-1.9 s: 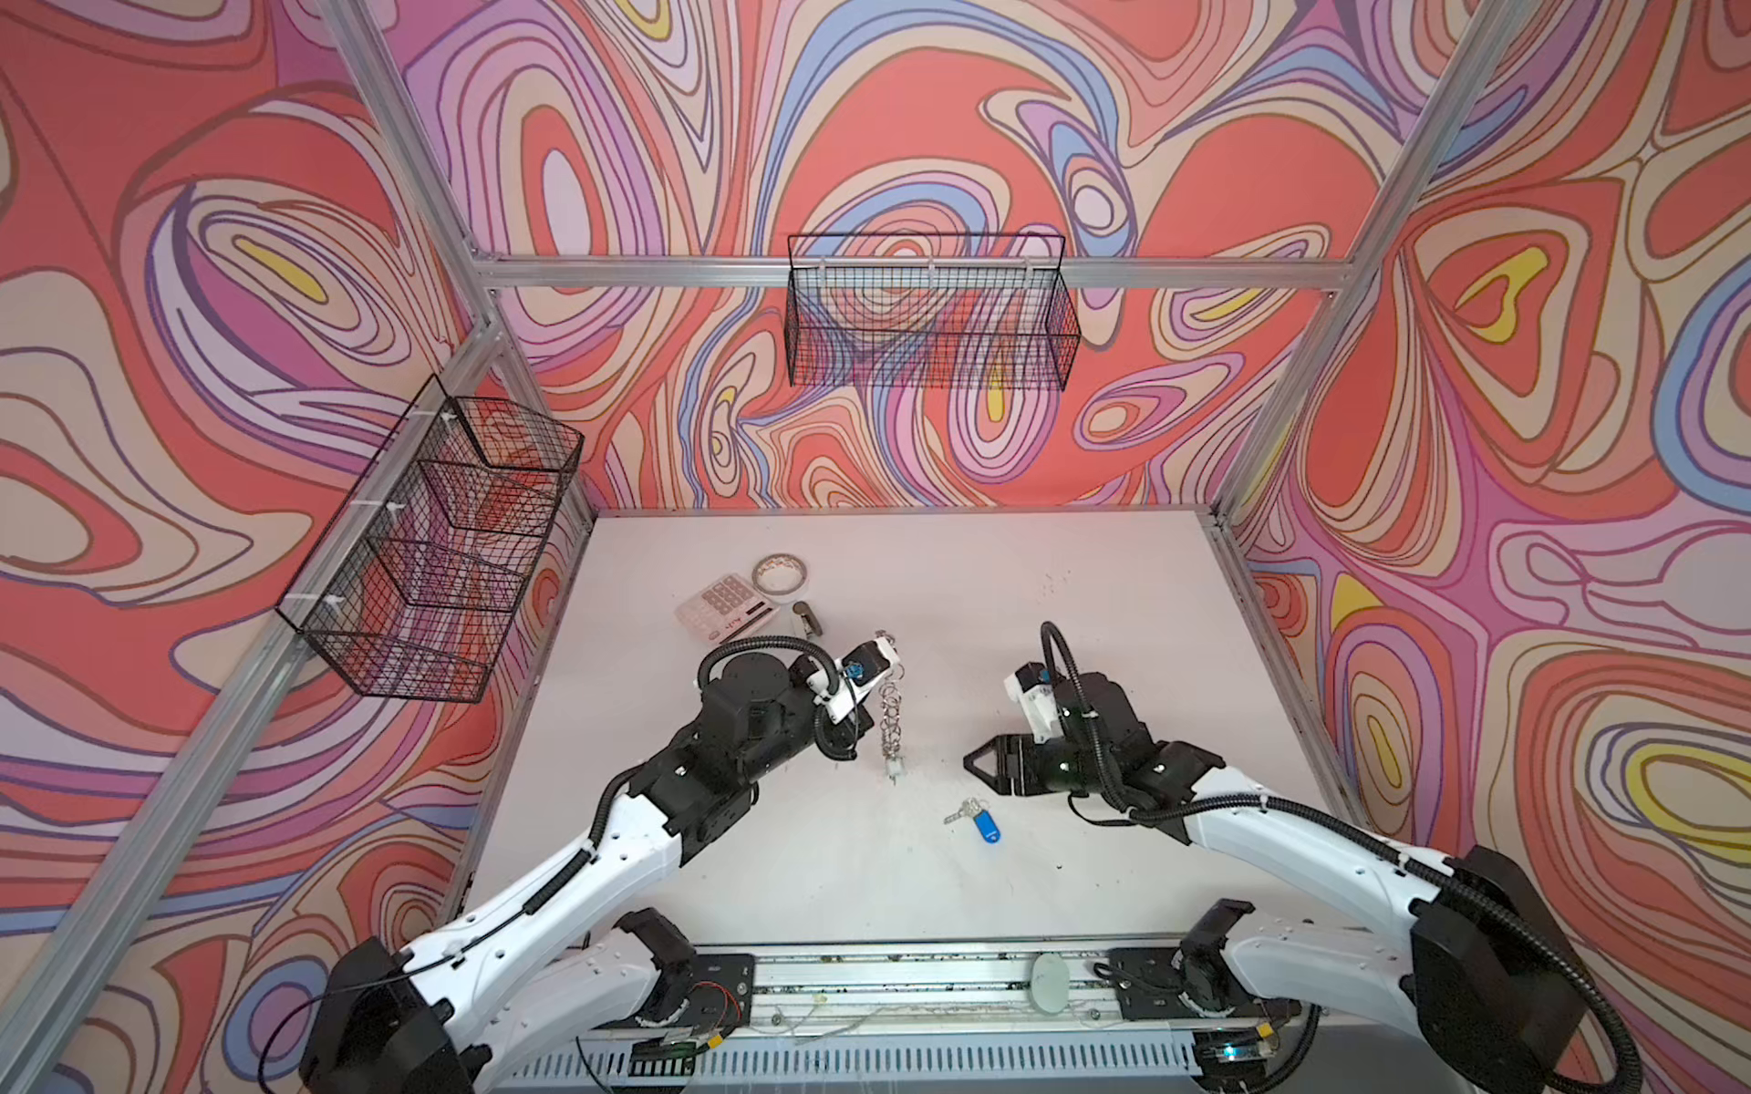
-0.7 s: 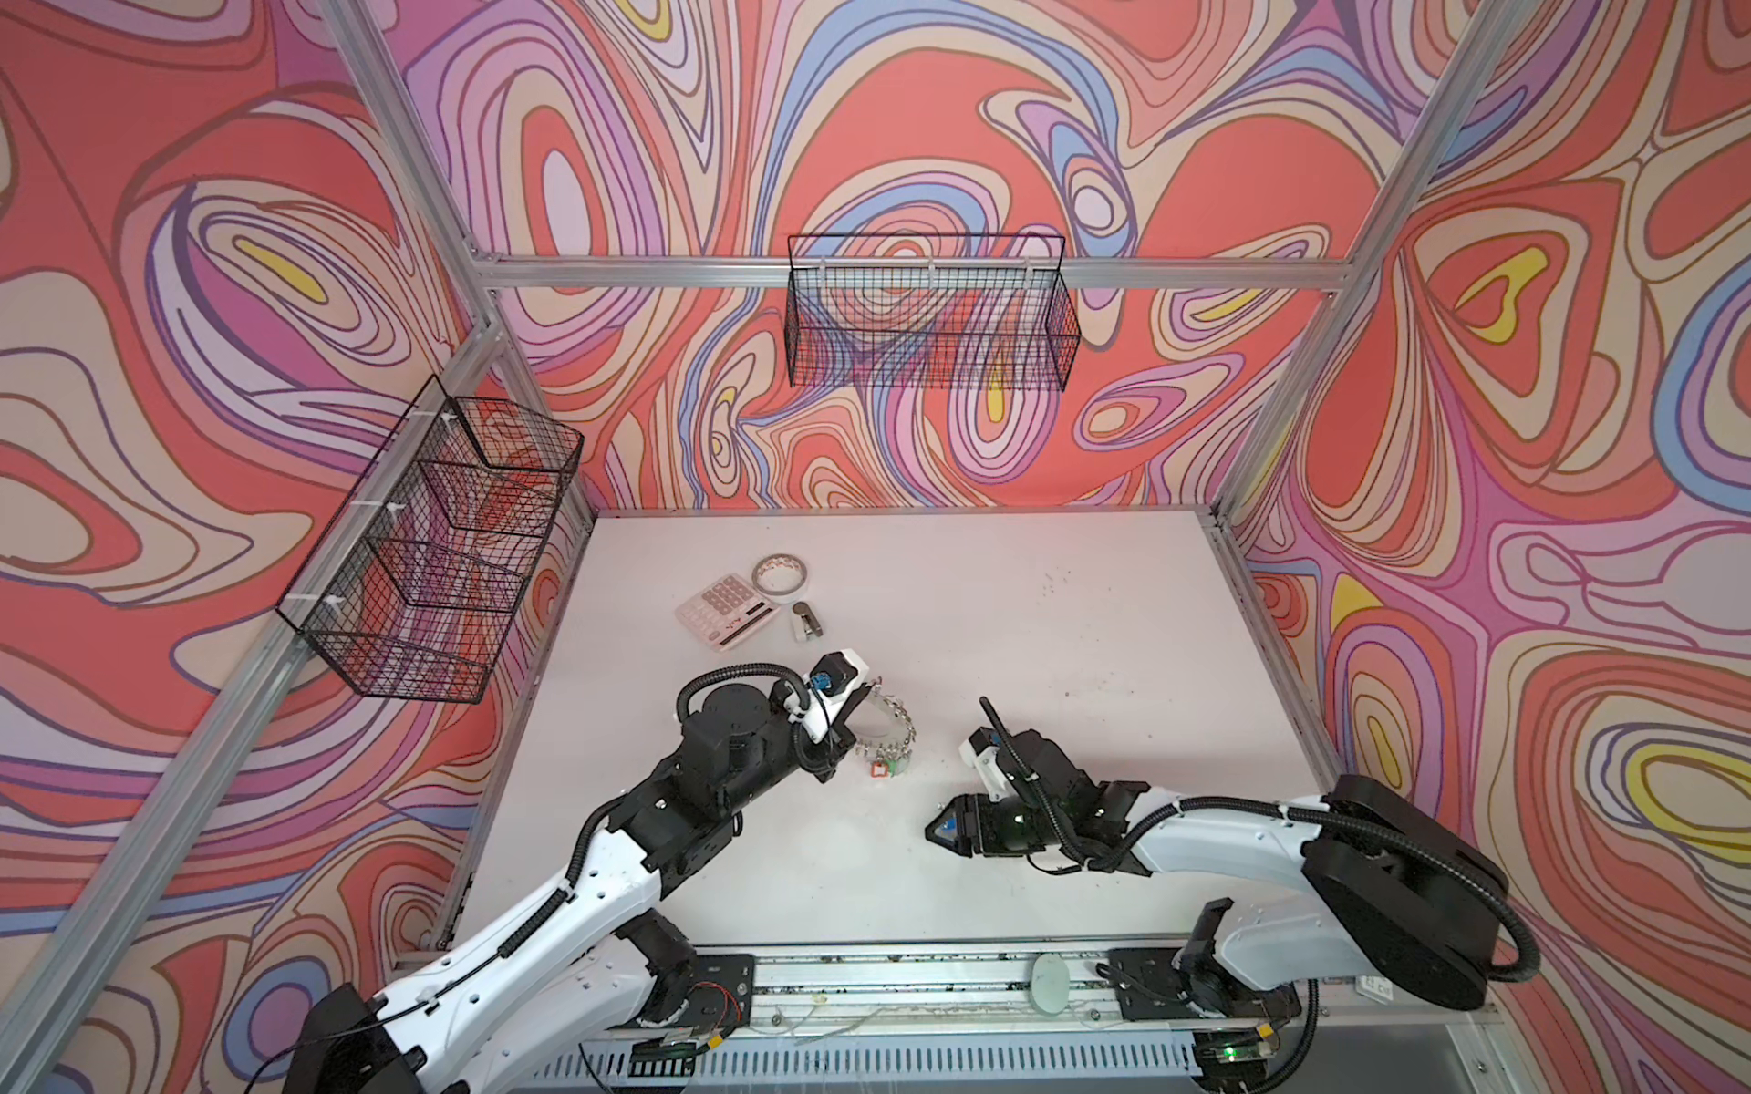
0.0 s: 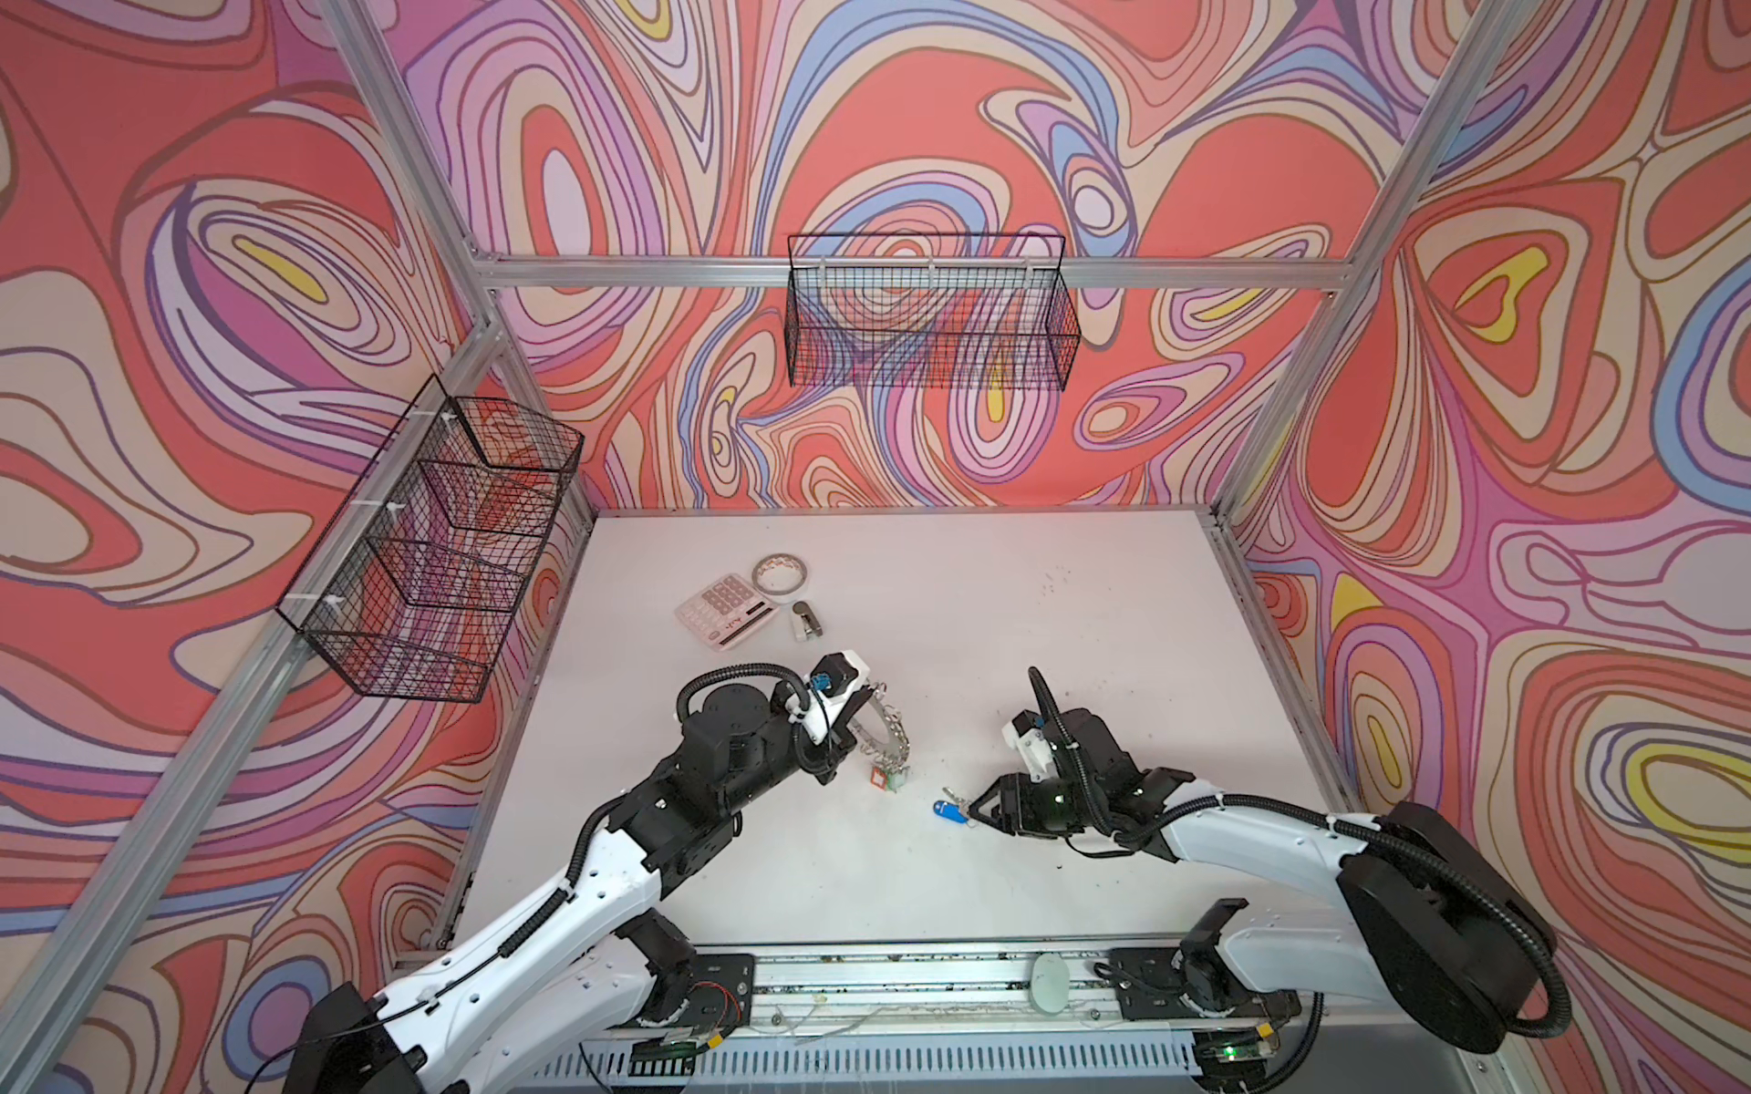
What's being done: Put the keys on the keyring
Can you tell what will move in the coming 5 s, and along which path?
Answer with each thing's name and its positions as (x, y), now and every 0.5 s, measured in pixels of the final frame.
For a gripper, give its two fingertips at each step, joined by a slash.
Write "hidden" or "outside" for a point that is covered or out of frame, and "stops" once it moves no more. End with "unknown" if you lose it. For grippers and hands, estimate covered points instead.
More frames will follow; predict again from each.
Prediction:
large metal keyring with small rings and tags: (878, 730) (875, 738) (880, 742) (885, 746) (889, 749) (903, 763) (907, 768) (903, 767) (900, 766) (900, 763) (892, 752)
key with blue tag: (952, 807) (952, 807) (953, 779) (954, 752) (955, 725) (933, 723) (923, 726) stops
robot's left gripper: (870, 690)/(870, 690) (873, 693)/(873, 693) (874, 694)/(874, 694) (871, 697)/(871, 697) (884, 706)/(884, 706) (904, 720)/(904, 720) stops
robot's right gripper: (971, 812)/(992, 815) (969, 820)/(979, 823) (973, 821)/(973, 821) (966, 774)/(966, 774) (959, 710)/(959, 710) (938, 701)/(938, 701) (925, 713)/(925, 713) stops

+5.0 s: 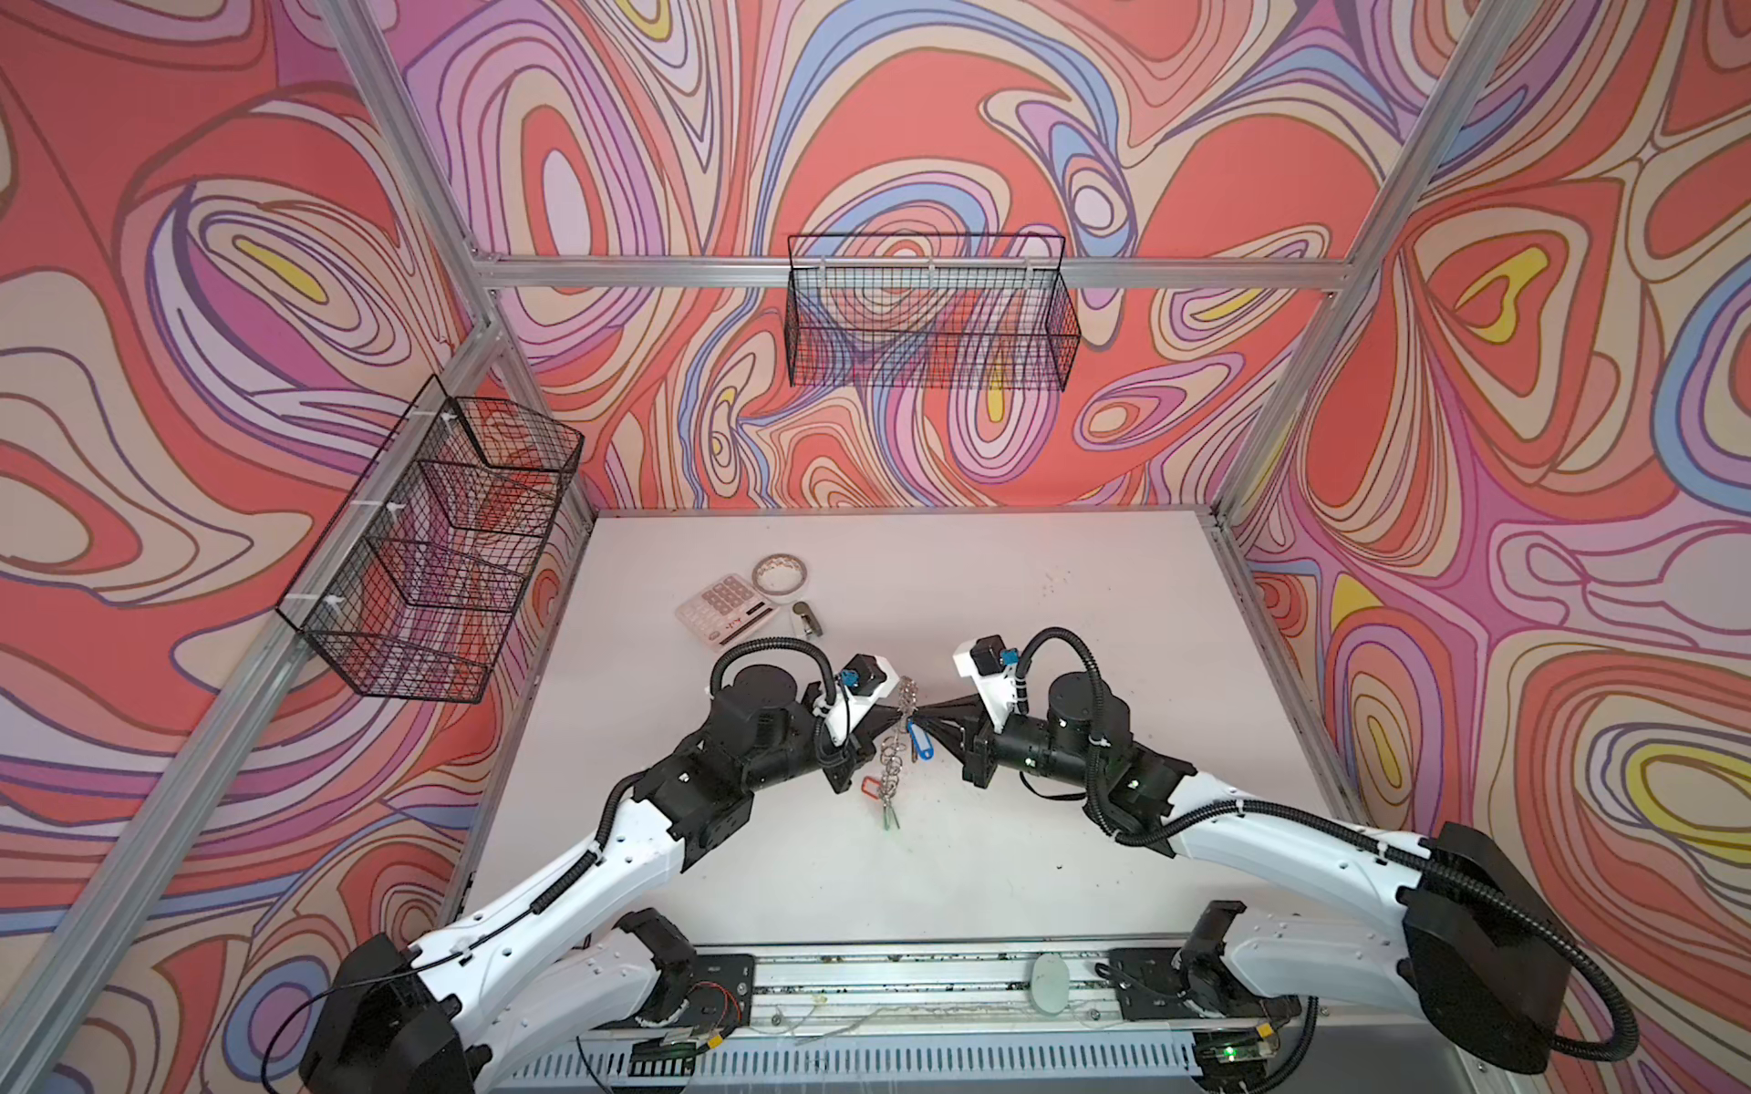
large metal keyring with small rings and tags: (892, 752) (889, 752) (897, 739) (905, 726) (925, 706) (925, 667) stops
key with blue tag: (919, 736) (911, 733) (916, 710) (922, 688) (939, 671) (941, 637) (946, 627) (952, 623) (960, 635) (947, 632) (944, 635)
robot's left gripper: (900, 713)/(900, 713) (898, 711)/(898, 711) (903, 688)/(903, 688) (906, 684)/(906, 684) (924, 671)/(924, 671) (924, 629)/(924, 629) (927, 609)/(927, 609) (933, 618)/(933, 618) stops
robot's right gripper: (915, 715)/(915, 715) (911, 715)/(911, 715) (925, 719)/(929, 713) (977, 660)/(1006, 647) (961, 619)/(994, 600) (976, 599)/(1002, 584) (969, 596)/(983, 585) (954, 605)/(960, 596) (941, 611)/(944, 605) (946, 591)/(951, 584) (930, 607)/(931, 601)

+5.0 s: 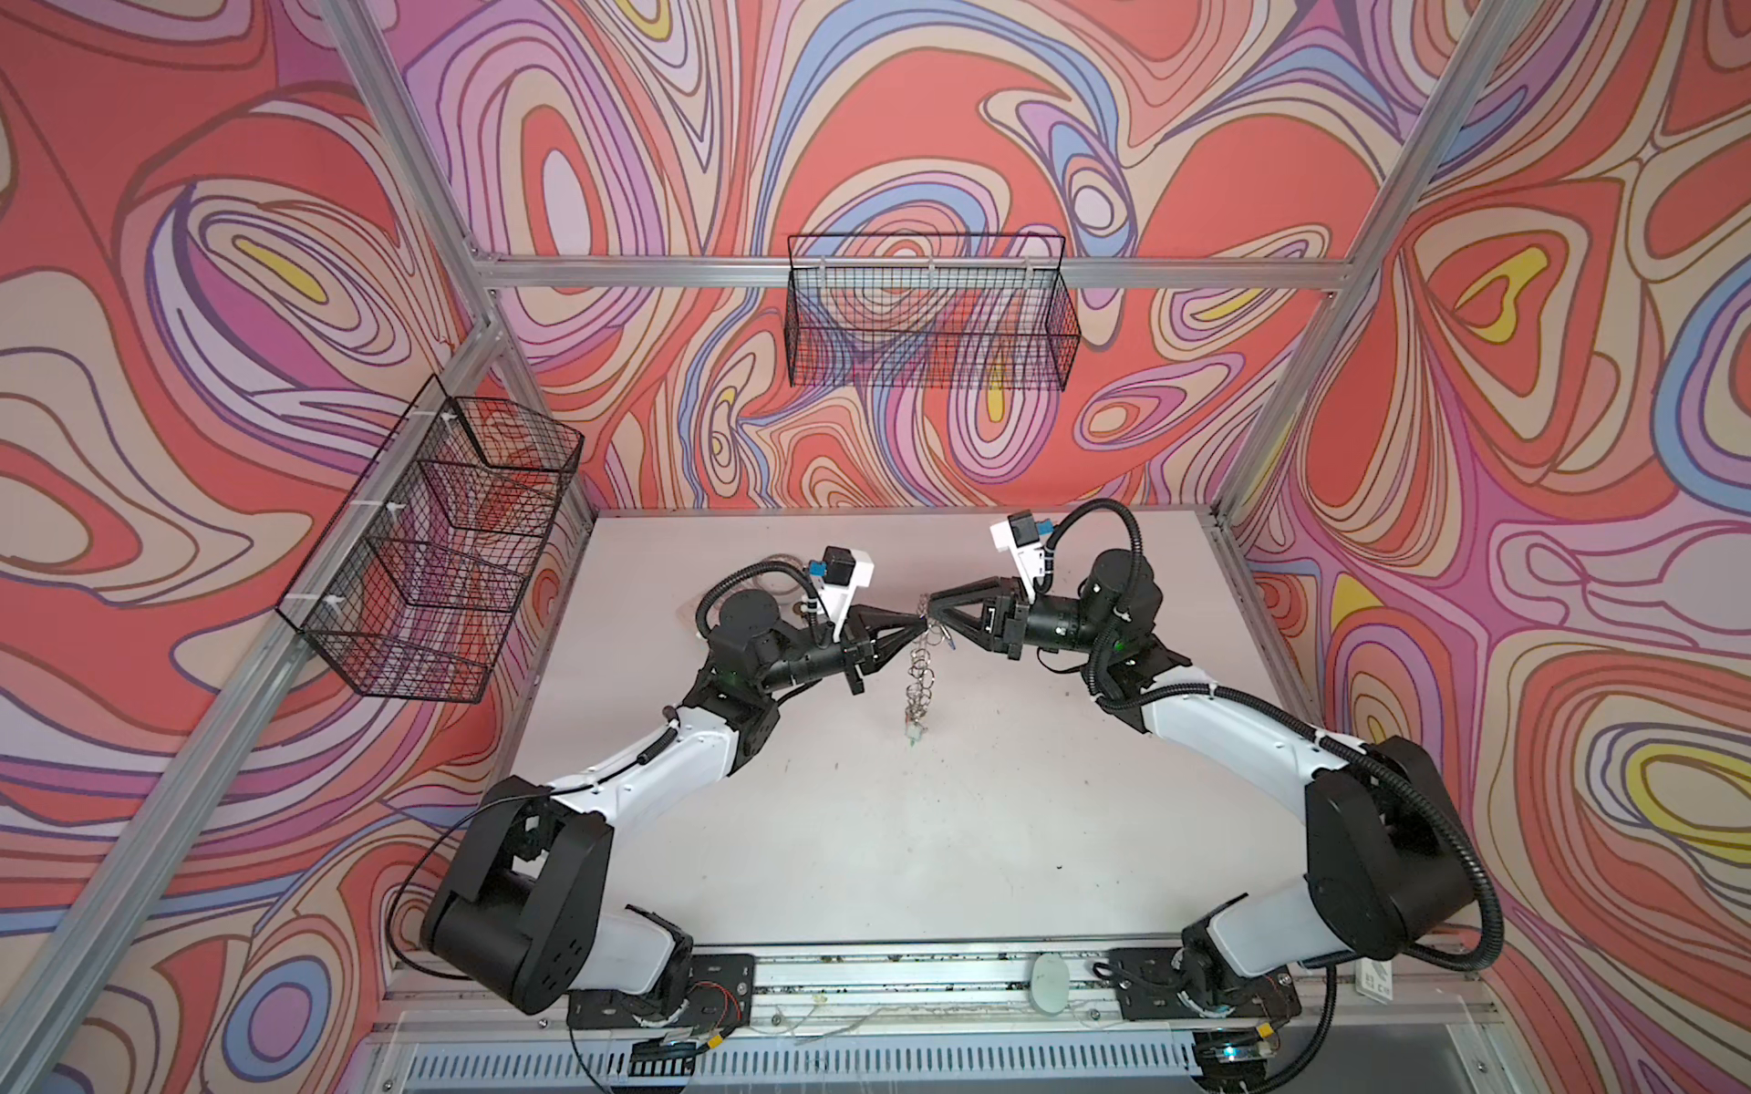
large metal keyring with small rings and tags: (919, 667) (921, 666) (917, 669) (903, 681) (898, 696) (896, 710) stops
key with blue tag: (944, 635) (942, 640) (940, 645) (939, 652) (932, 667) (925, 684) (919, 697) (917, 693) (916, 691) stops
robot's left gripper: (925, 624)/(925, 624) (923, 623)/(923, 623) (923, 623)/(923, 623) (920, 630)/(920, 630) (906, 646)/(910, 652) (890, 646)/(900, 673) (893, 660)/(896, 680) stops
robot's right gripper: (930, 607)/(931, 601) (929, 618)/(930, 613) (927, 624)/(927, 623) (925, 630)/(925, 630) (924, 640)/(924, 640) (909, 664)/(909, 664) (906, 672)/(906, 672) (906, 674)/(906, 674) (907, 677)/(907, 677) (925, 681)/(932, 661) (915, 656)/(929, 631)

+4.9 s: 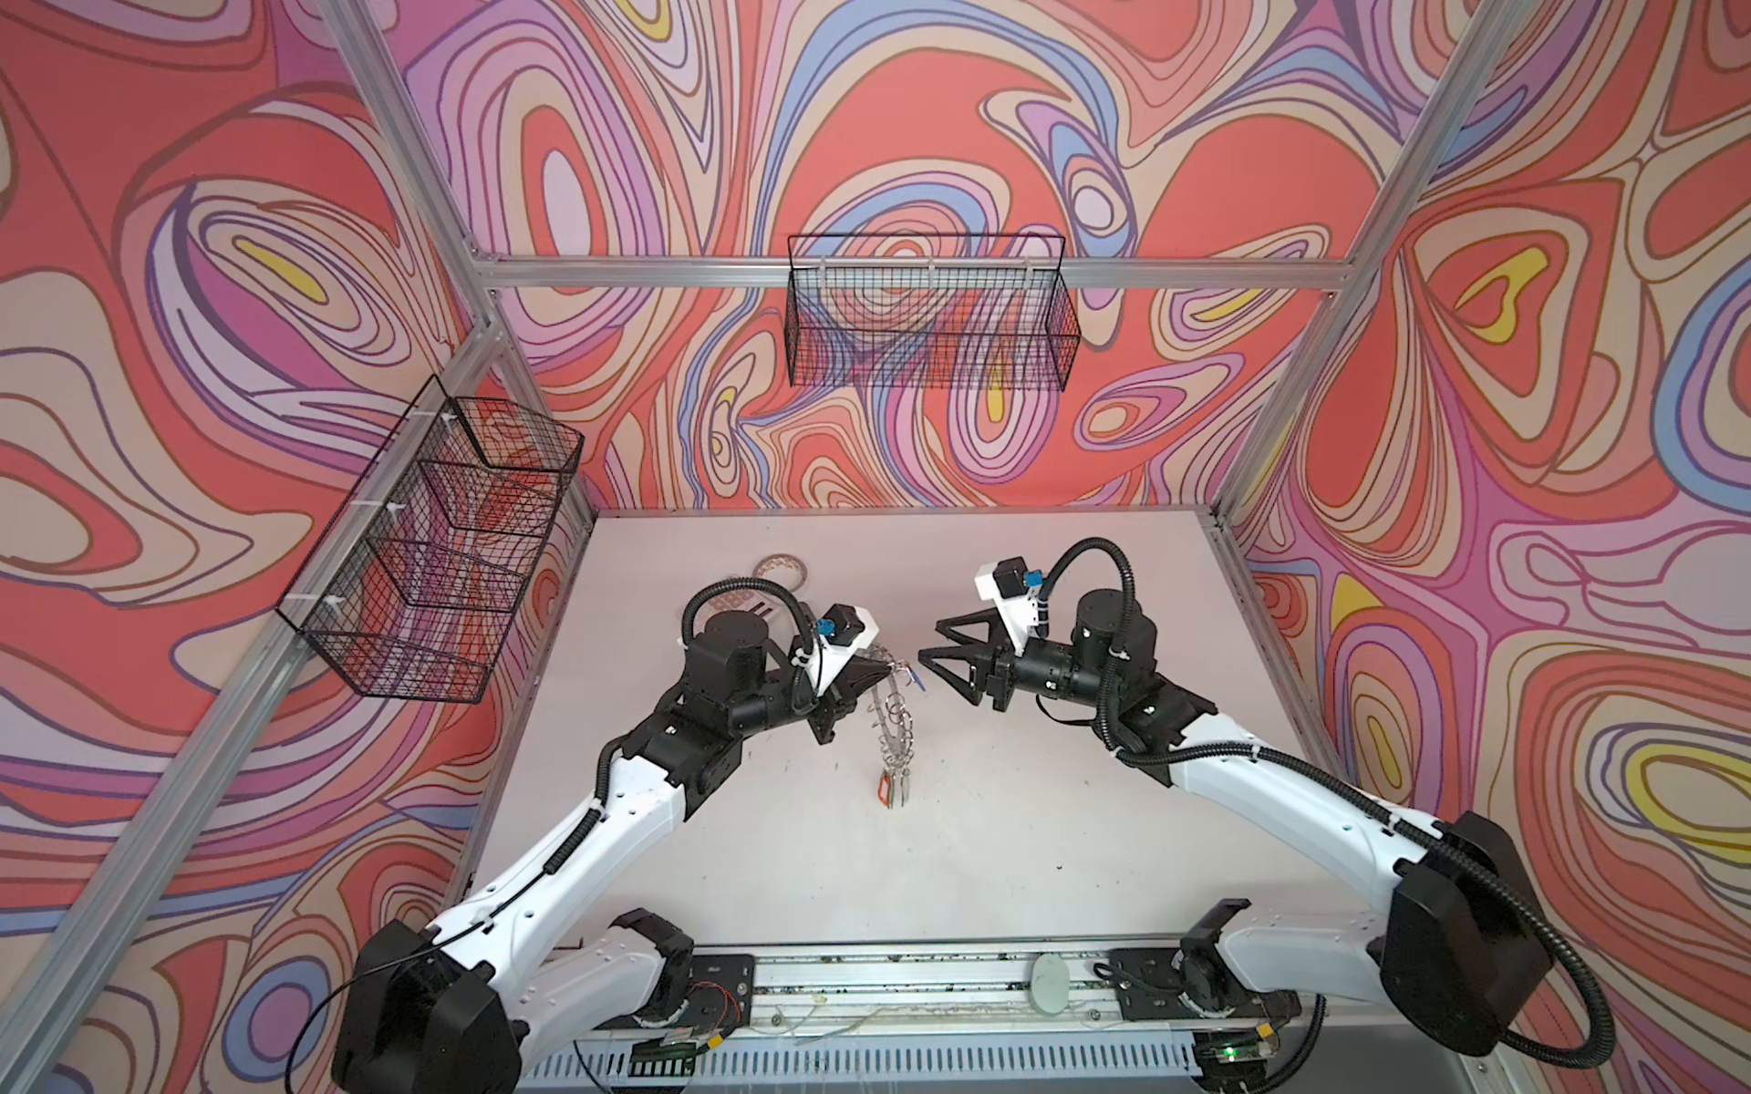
large metal keyring with small rings and tags: (892, 719) (897, 703) (895, 697) (888, 707) (882, 702) (874, 706) (881, 696) (885, 685) (906, 681) (923, 688) (928, 695)
robot's left gripper: (889, 669)/(889, 669) (894, 666)/(894, 666) (892, 665)/(892, 665) (889, 666)/(889, 666) (886, 669)/(886, 669) (884, 662)/(884, 662) (888, 651)/(888, 651) (882, 639)/(882, 639) (901, 640)/(901, 640) (916, 646)/(916, 646) (929, 656)/(929, 656)
robot's right gripper: (920, 655)/(936, 629) (905, 665)/(909, 658) (905, 661)/(905, 661) (907, 661)/(907, 661) (903, 664)/(903, 664) (897, 657)/(897, 657) (900, 653)/(901, 651) (961, 618)/(985, 612) (980, 587)/(1018, 578) (970, 596)/(996, 585) (938, 635)/(947, 627)

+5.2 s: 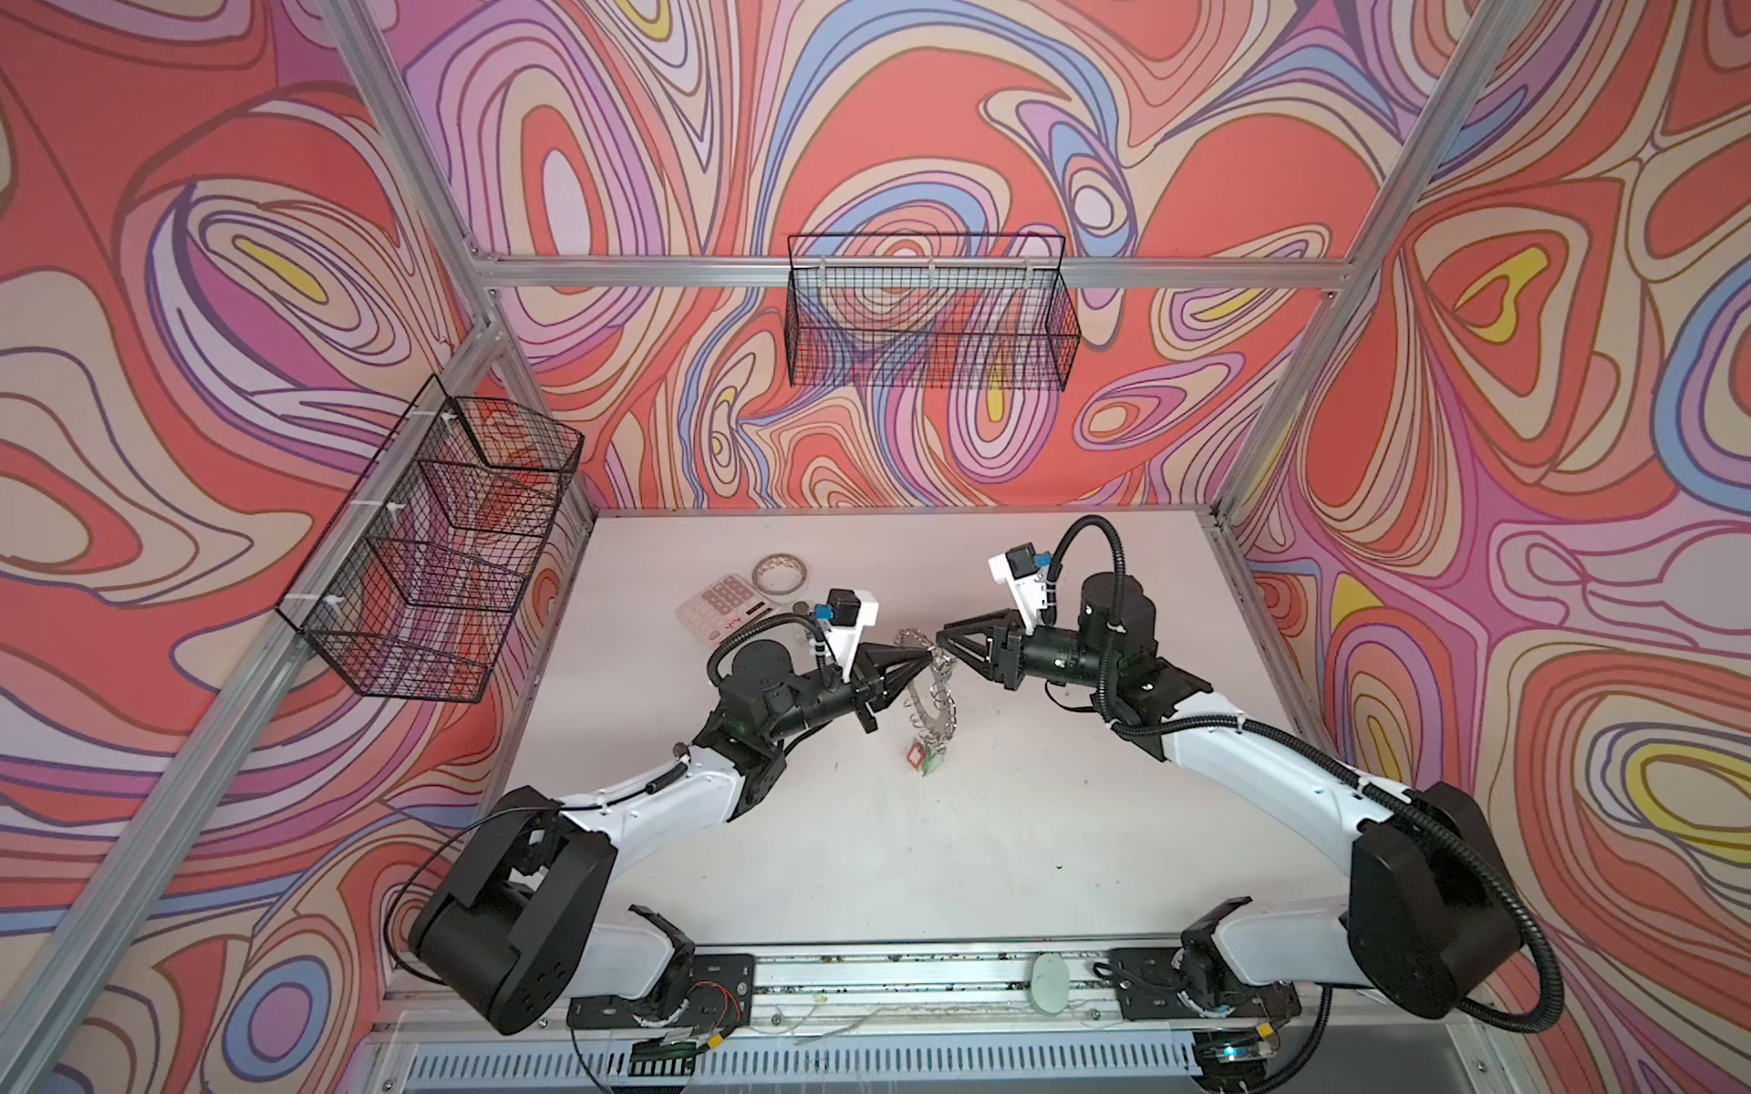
key with blue tag: (944, 662) (944, 670) (941, 684) (935, 690) (932, 697) (930, 705) stops
robot's left gripper: (930, 656)/(930, 656) (931, 658)/(931, 658) (931, 657)/(931, 657) (928, 658)/(928, 658) (925, 669)/(925, 669) (920, 676)/(922, 680) (921, 677)/(923, 682) (921, 682)/(922, 685) stops
robot's right gripper: (937, 638)/(943, 632) (938, 645)/(943, 639) (934, 665)/(936, 661) (932, 667)/(932, 667) (931, 678)/(931, 678) (925, 687)/(925, 687) stops

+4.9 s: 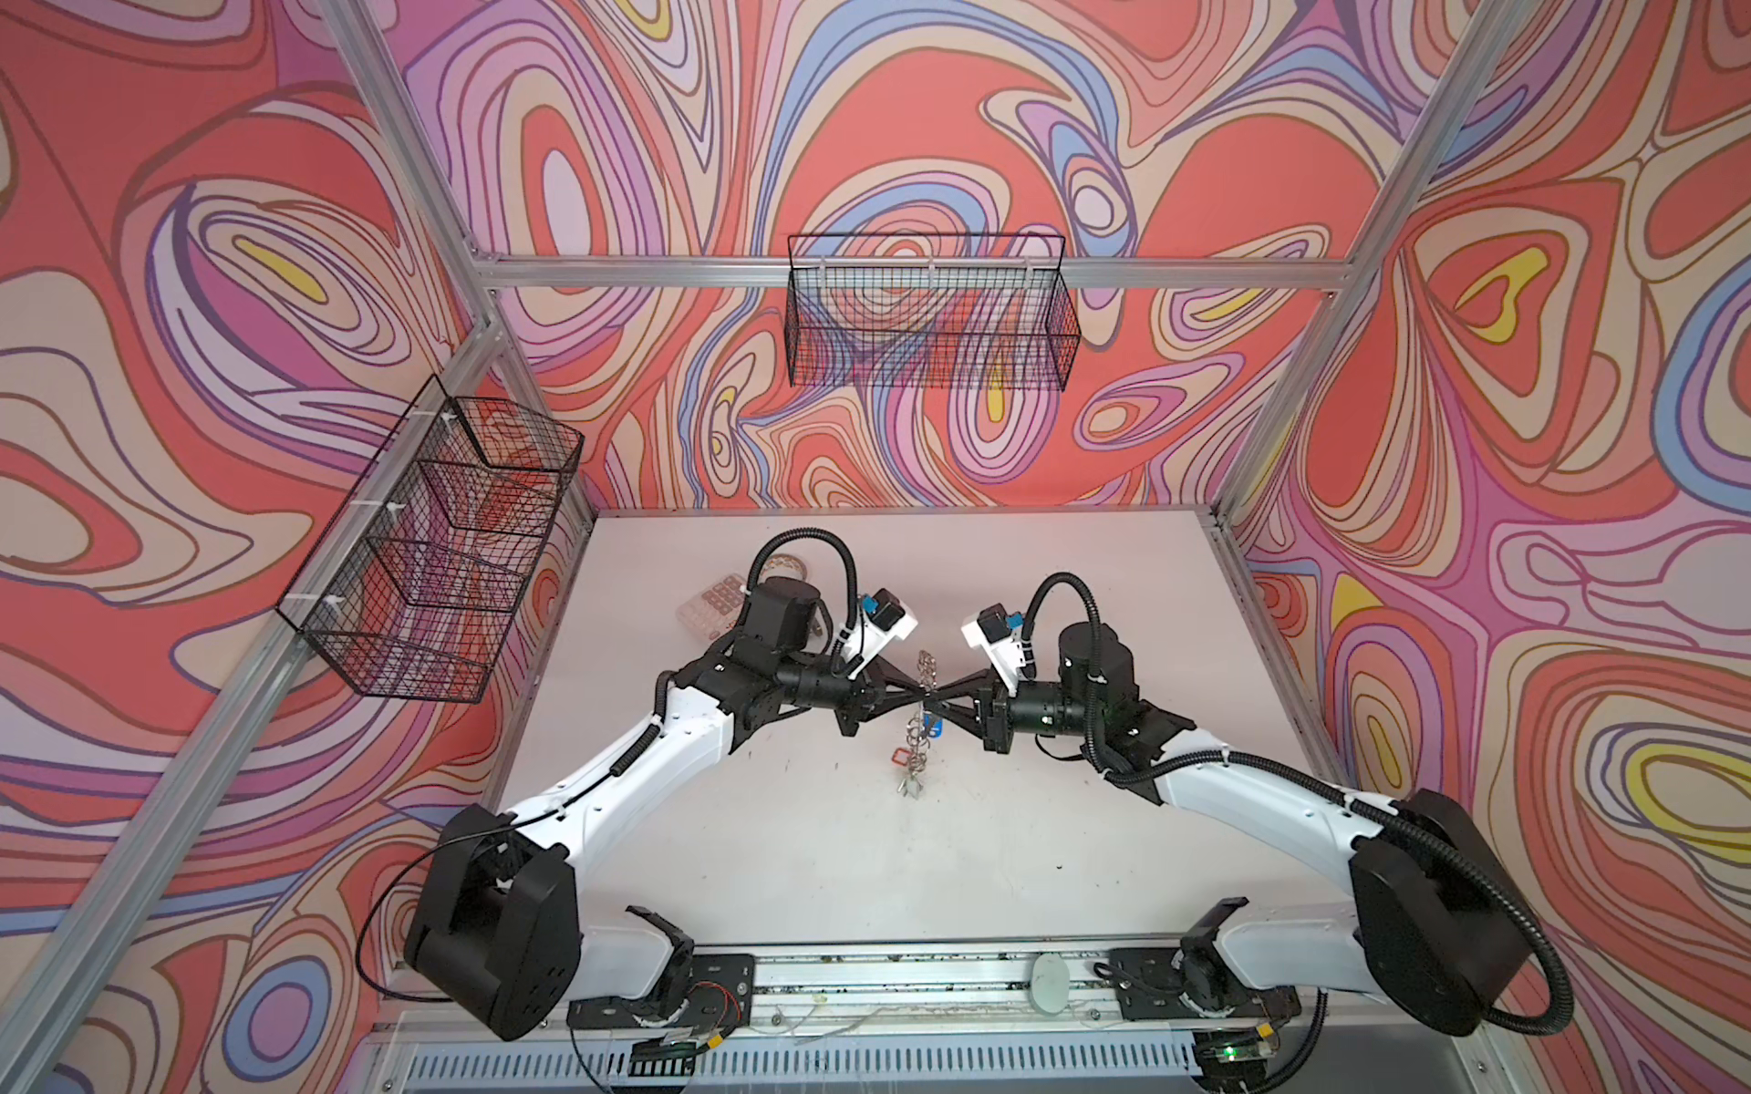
large metal keyring with small rings and tags: (916, 722) (919, 722) (929, 720) (939, 718) (949, 717) (945, 714) (942, 711) (938, 707) (937, 699) (944, 695) (956, 710)
key with blue tag: (930, 719) (936, 714) (941, 706) (947, 697) (952, 689) (951, 689) (950, 689) (950, 688) (953, 683) stops
robot's left gripper: (924, 695)/(924, 695) (921, 685)/(921, 685) (920, 685)/(920, 685) (926, 674)/(926, 674) (930, 667)/(930, 667) (939, 670)/(939, 670) (942, 668)/(942, 668) (941, 667)/(941, 667) (942, 657)/(942, 657) (950, 657)/(950, 657) (957, 664)/(957, 664)
robot's right gripper: (925, 700)/(925, 700) (932, 695)/(933, 692) (926, 694)/(926, 694) (928, 688)/(938, 675) (980, 662)/(992, 653) (967, 652)/(973, 644) (953, 672)/(955, 669) (951, 676)/(951, 676) (938, 676)/(938, 676) (972, 686)/(979, 681) (995, 656)/(998, 650)

